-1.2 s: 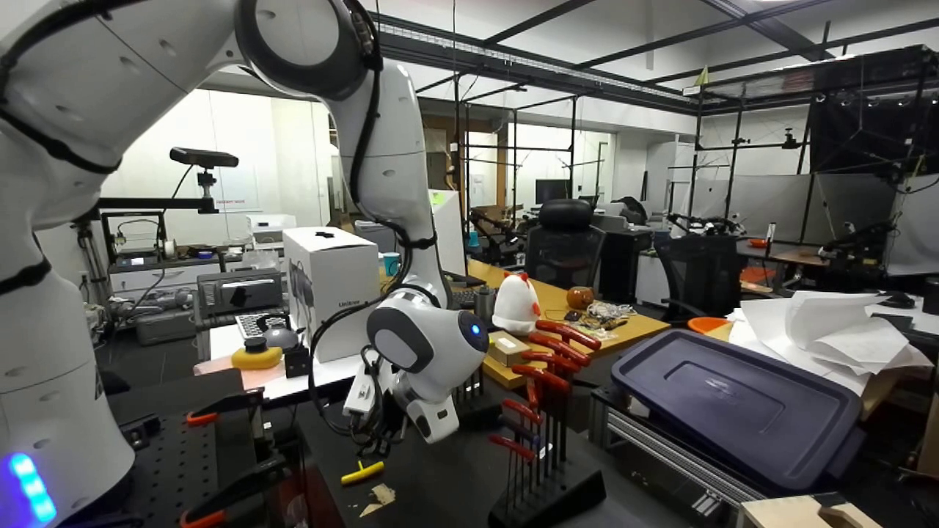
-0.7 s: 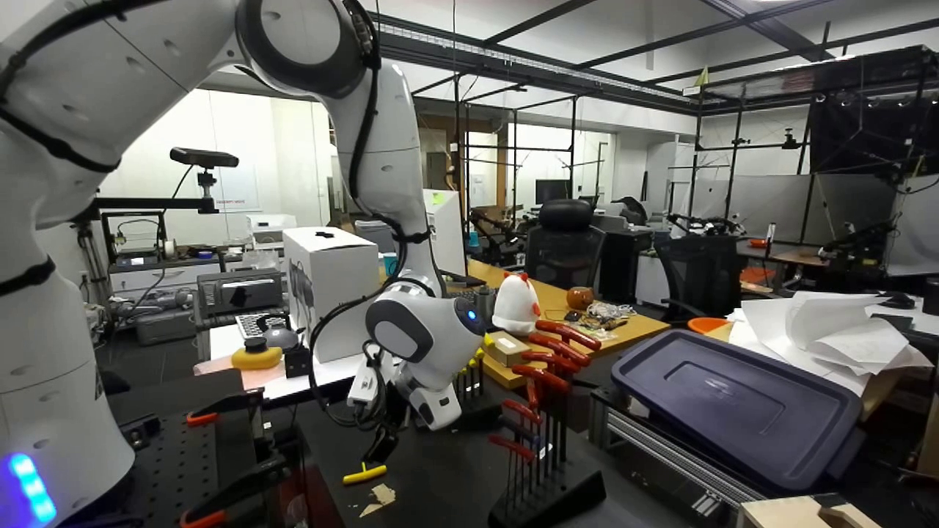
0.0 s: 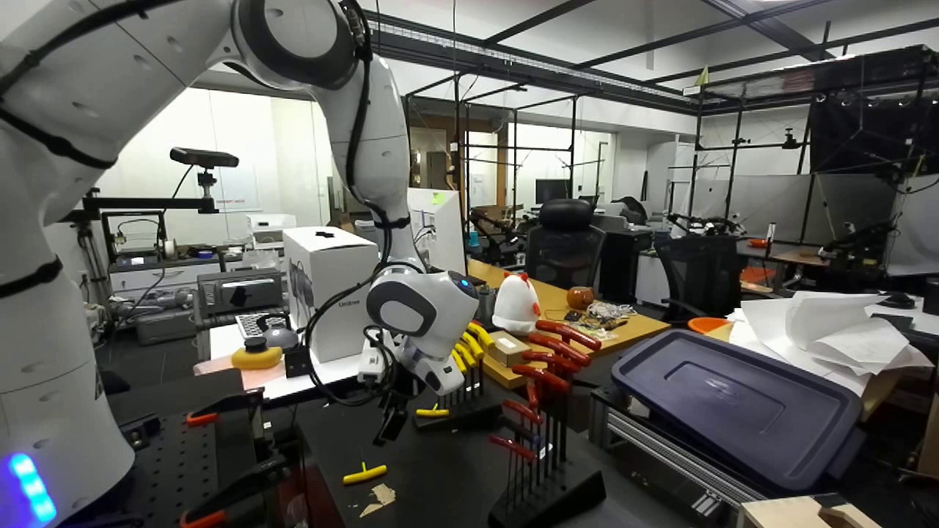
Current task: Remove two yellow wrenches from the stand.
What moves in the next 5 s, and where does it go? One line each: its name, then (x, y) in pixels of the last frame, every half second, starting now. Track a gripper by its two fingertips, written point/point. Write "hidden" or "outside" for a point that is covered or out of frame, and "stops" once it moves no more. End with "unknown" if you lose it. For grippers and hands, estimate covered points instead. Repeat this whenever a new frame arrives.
yellow T-handle hex wrench: (431, 412) (431, 412) (431, 412) (431, 412) (433, 412) (434, 412) (436, 415) (435, 425) (433, 439) (426, 458) (413, 472)
gripper: (377, 444)/(381, 409) (402, 428)/(401, 398) (408, 429)/(407, 400) (416, 428)/(415, 402) (420, 428)/(421, 409) (422, 419)/(423, 413) (423, 420)/(424, 415) (421, 433)/(422, 428) (419, 446)/(420, 441) (410, 467)/(411, 461) (397, 481)/(396, 475)

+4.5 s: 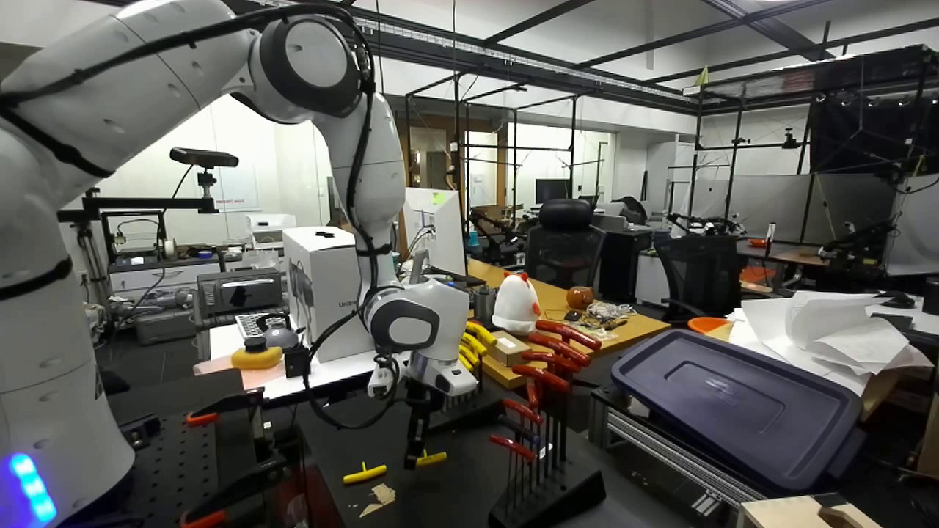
yellow T-handle hex wrench: (425, 459) (412, 473) (404, 475) (400, 471) (402, 466) (403, 473) stops
gripper: (410, 468)/(410, 462) (396, 482)/(395, 476) (383, 491)/(382, 486) (382, 485)/(380, 479) (388, 477)/(386, 472) (393, 476)/(388, 466) (407, 471)/(394, 448) (419, 460)/(406, 434) (422, 443)/(412, 416) (419, 414)/(407, 390) (420, 402)/(407, 379)

